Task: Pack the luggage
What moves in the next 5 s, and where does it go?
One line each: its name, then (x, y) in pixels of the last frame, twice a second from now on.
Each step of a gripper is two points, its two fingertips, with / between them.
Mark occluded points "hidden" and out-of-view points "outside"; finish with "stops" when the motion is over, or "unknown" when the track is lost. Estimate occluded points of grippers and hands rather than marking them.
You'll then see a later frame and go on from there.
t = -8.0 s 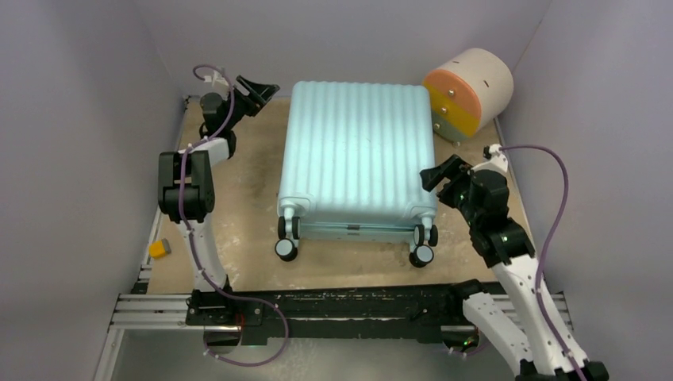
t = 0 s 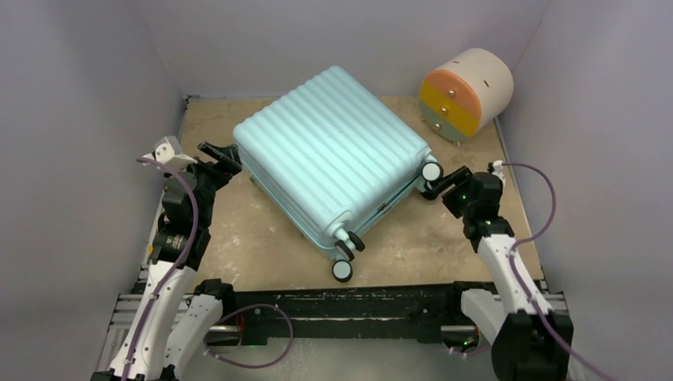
robot's left gripper: (211, 160)/(234, 145) (234, 187)/(260, 179) (267, 220)/(285, 217) (294, 247)/(310, 249) (285, 233)/(299, 233) (295, 227)/(306, 231) (300, 224)/(311, 230) (296, 250)/(310, 254) (300, 233)/(313, 241) (309, 229)/(317, 235) (309, 229)/(312, 231)
robot's right gripper: (431, 182)/(444, 196) (424, 194)/(440, 201) (415, 200)/(430, 203) (413, 206)/(428, 209) (408, 210)/(422, 213) (405, 216)/(419, 218) stops

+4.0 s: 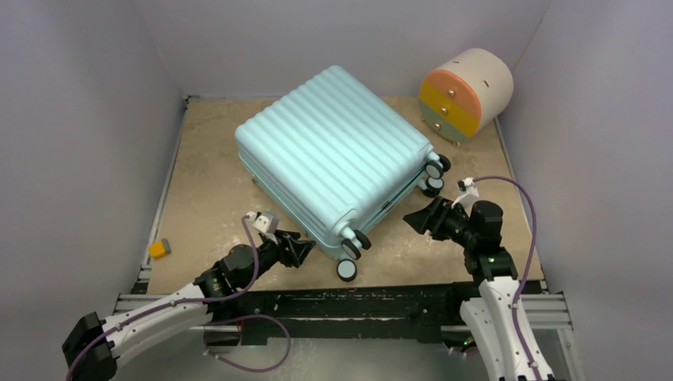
robot's left gripper: (300, 233)/(314, 240) (309, 230)/(317, 235) (309, 229)/(312, 231) (311, 231)/(312, 232) (313, 238)/(314, 239) (321, 249)/(322, 250) (334, 264)/(335, 265) (337, 270)/(338, 270) (334, 268)/(335, 269) stops
robot's right gripper: (405, 216)/(418, 219) (405, 216)/(418, 219) (405, 216)/(418, 220) (405, 217)/(418, 220) (405, 214)/(418, 218) (405, 211)/(417, 215) (386, 206)/(398, 205) (405, 190)/(425, 195) (443, 167)/(465, 184) (438, 162)/(462, 175) (412, 184)/(434, 183)

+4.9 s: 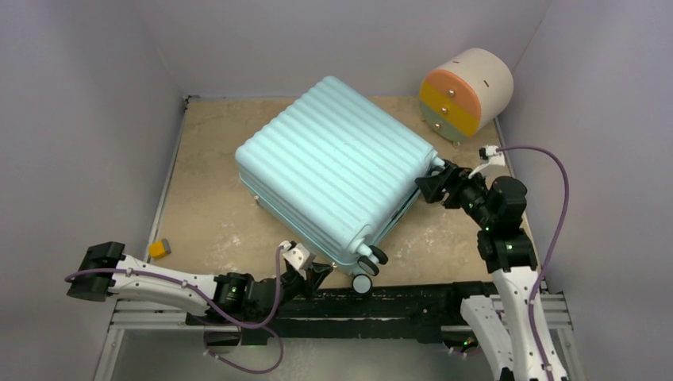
light blue wheeled suitcase: (335, 172) (335, 172) (335, 172) (335, 172) (333, 170) (323, 163) (317, 157) stops
robot's left gripper: (331, 266)/(332, 267) (330, 264)/(331, 265) (331, 264)/(332, 265) (330, 264)/(331, 264) (326, 262)/(327, 263) (304, 248)/(305, 248) (285, 241)/(286, 241) (287, 241)/(288, 241) (294, 240)/(295, 240) stops
robot's right gripper: (417, 178)/(440, 179) (391, 224)/(406, 219) (385, 240)/(400, 231) (365, 253)/(378, 239) (346, 270)/(358, 258) (317, 252)/(329, 244) (313, 229)/(337, 212) (398, 172)/(427, 173) (408, 171)/(435, 170) (403, 171)/(425, 165) (409, 167)/(421, 161)

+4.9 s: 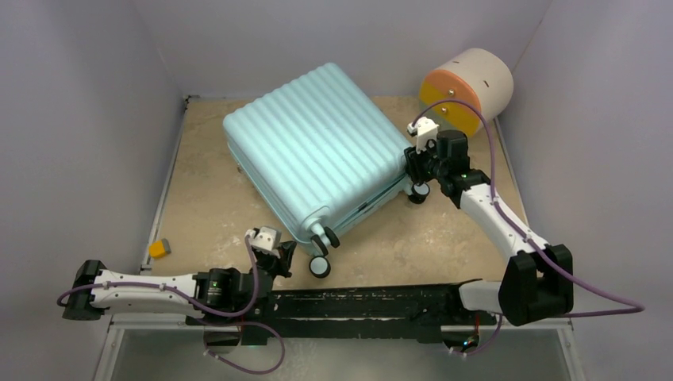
robot's left gripper: (295, 242)/(296, 242) (296, 241)/(297, 242) (300, 242)/(301, 243) (308, 249)/(309, 250) (319, 260)/(320, 261) (348, 281)/(348, 282) (307, 263)/(324, 276) (283, 259)/(309, 267) (293, 252)/(314, 258) (300, 252)/(312, 256) (307, 251)/(311, 252)
robot's right gripper: (408, 167)/(421, 161) (413, 164)/(426, 157) (418, 162)/(433, 156) (423, 161)/(439, 156) (424, 163)/(441, 158) (423, 166)/(441, 162) (420, 168)/(438, 165) stops

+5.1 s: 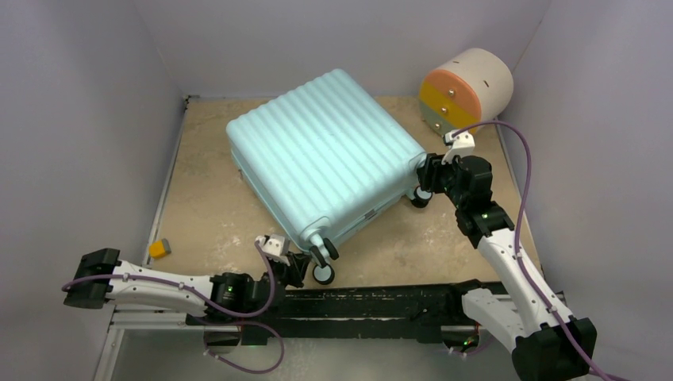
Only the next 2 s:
robot's left gripper: (308, 251)/(310, 252) (308, 255)/(309, 255) (311, 258)/(312, 259) (309, 266)/(310, 266) (311, 274)/(328, 290)

